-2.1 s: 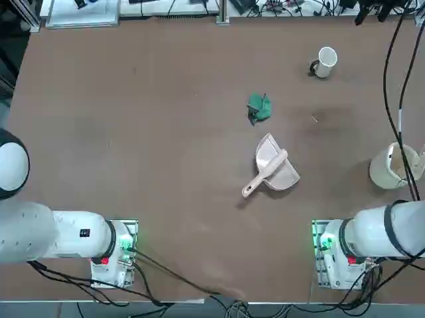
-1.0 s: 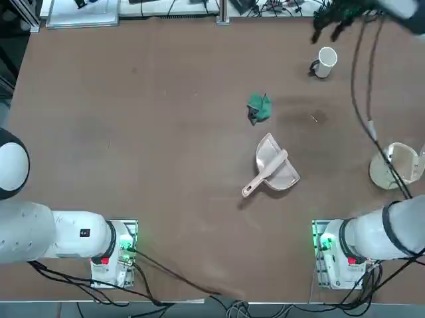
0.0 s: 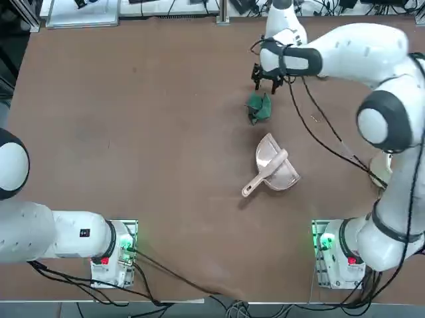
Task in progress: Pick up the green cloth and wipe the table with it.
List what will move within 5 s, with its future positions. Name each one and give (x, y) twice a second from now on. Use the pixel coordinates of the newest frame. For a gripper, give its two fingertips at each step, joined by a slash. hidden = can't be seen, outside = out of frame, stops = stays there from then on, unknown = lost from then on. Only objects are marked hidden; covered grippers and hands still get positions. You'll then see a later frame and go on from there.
green cloth: (259, 108) (259, 108) (260, 108) (266, 108) (278, 108) (301, 109) (317, 114) (332, 119) (317, 116) (302, 113) (315, 119)
right gripper: (256, 89)/(273, 93) (250, 98)/(265, 101) (251, 102)/(264, 105) (261, 100)/(269, 102) (275, 98)/(279, 100) (298, 98)/(302, 100) (312, 104)/(317, 106) (327, 110)/(331, 112) (313, 108)/(317, 109) (298, 104)/(303, 105) (313, 108)/(317, 109)

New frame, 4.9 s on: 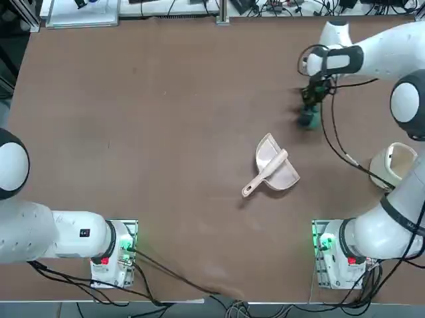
green cloth: (309, 117) (334, 123) (319, 119) (289, 111) (292, 110) (310, 113) (310, 113) (292, 107) (280, 98) (268, 107) (264, 107)
right gripper: (306, 107)/(310, 108) (332, 112)/(336, 114) (316, 109)/(320, 110) (286, 101)/(291, 102) (289, 100)/(294, 101) (308, 102)/(312, 103) (308, 102)/(312, 103) (290, 95)/(295, 97) (278, 86)/(283, 87) (266, 95)/(271, 96) (262, 95)/(268, 97)

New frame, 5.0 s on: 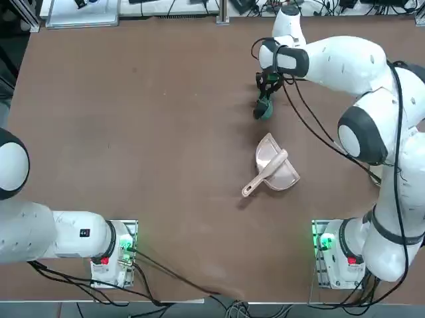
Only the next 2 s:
right gripper: (262, 95)/(268, 97) (272, 74)/(284, 76) (287, 53)/(304, 54) (315, 32)/(335, 31) (333, 23)/(355, 21)

